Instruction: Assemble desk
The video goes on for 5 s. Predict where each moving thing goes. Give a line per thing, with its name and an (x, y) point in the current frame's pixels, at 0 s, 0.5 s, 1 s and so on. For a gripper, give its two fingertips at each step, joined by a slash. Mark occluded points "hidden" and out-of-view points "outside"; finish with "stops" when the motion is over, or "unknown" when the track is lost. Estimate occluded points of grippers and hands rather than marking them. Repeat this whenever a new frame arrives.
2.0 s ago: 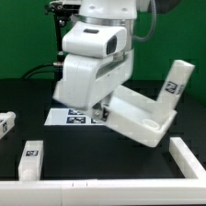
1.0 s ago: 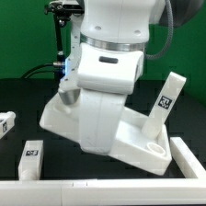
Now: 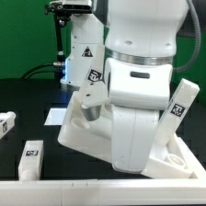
white desk top with two legs: (128, 137) (123, 142) (118, 147) (117, 149) stops
gripper: (125, 162)/(125, 159) (119, 175)/(120, 173) (118, 176)/(118, 173) (114, 163)/(116, 142) (95, 135)/(116, 120) (41, 128)/(82, 120) (22, 132)/(68, 128) (8, 140)/(52, 137) outside/(37, 159) outside/(39, 157) (0, 161)/(42, 158)

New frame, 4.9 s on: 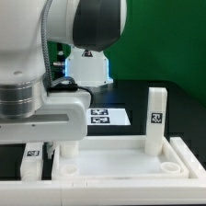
white desk leg: (33, 162) (29, 162) (19, 162) (13, 143) (7, 104) (24, 86) (35, 84) (36, 90) (38, 97) (38, 101) (36, 103)
gripper: outside/(42, 157) outside/(38, 161) (9, 163)/(27, 162) outside/(15, 143) outside/(12, 104) (24, 80)/(38, 75) (35, 76)/(44, 71) (38, 68)/(39, 63) (48, 80)/(43, 75) (47, 89)/(37, 85) (43, 94)/(34, 90)

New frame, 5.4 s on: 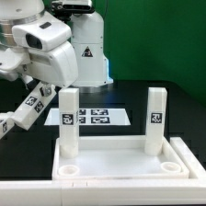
white desk top with two legs: (117, 149) (117, 149) (117, 148) (118, 149) (122, 150) stops
white desk leg: (34, 105) (34, 104) (32, 101) (35, 114) (47, 123) (49, 126) stops
gripper: (43, 94)/(34, 90) (42, 95)/(32, 91) (39, 88)/(30, 85) (46, 107)/(37, 103) (62, 115)/(55, 109) (57, 114)/(41, 99) (41, 103)/(37, 84) (24, 105)/(40, 85) (20, 106)/(46, 90) (14, 103)/(44, 101) (16, 105)/(45, 106)

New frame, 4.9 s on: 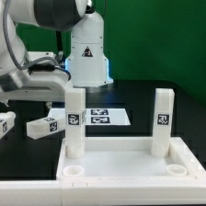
white desk leg: (48, 126) (48, 126) (48, 126) (48, 126) (48, 126) (48, 126) (48, 126) (48, 126) (48, 126) (43, 121) (35, 113)
gripper: (14, 105)/(44, 106) (21, 103)/(47, 105) (23, 104)/(48, 110) (21, 103)/(47, 106) (19, 95)/(44, 102) (19, 97)/(42, 107) (16, 104)/(40, 112) (17, 111)/(41, 121) (26, 120)/(49, 131) (31, 122)/(44, 129) (29, 108)/(40, 112)

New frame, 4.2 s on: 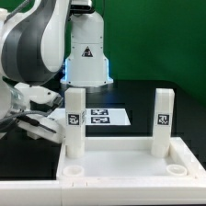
white desk leg: (48, 126) (40, 118) (31, 109) (22, 100) (20, 91) (54, 87) (100, 89) (137, 92) (150, 95) (163, 104) (174, 116)
gripper: (26, 120)/(49, 131) (32, 123)/(43, 127) (16, 95)/(29, 97) (8, 97)/(22, 98) outside/(14, 85) (46, 69)/(66, 69) (89, 71)/(109, 71) (140, 75)/(160, 75) (139, 76)/(159, 76) (157, 88)/(176, 88) (172, 99)/(191, 99)

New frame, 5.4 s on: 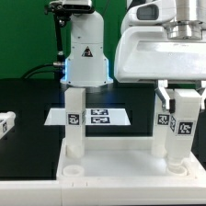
white desk leg: (183, 128) (183, 133) (180, 135) (175, 136) (174, 136) (174, 136) (177, 137) (178, 137) (178, 138) stops
gripper: (175, 111)/(194, 111) (177, 114)/(196, 114) (173, 121)/(191, 121) (162, 120)/(201, 121) (162, 111)/(204, 112) (160, 116)/(203, 117) (172, 116)/(191, 117) (173, 115)/(187, 119) (175, 116)/(184, 121) (163, 112)/(204, 119) (157, 116)/(201, 116)

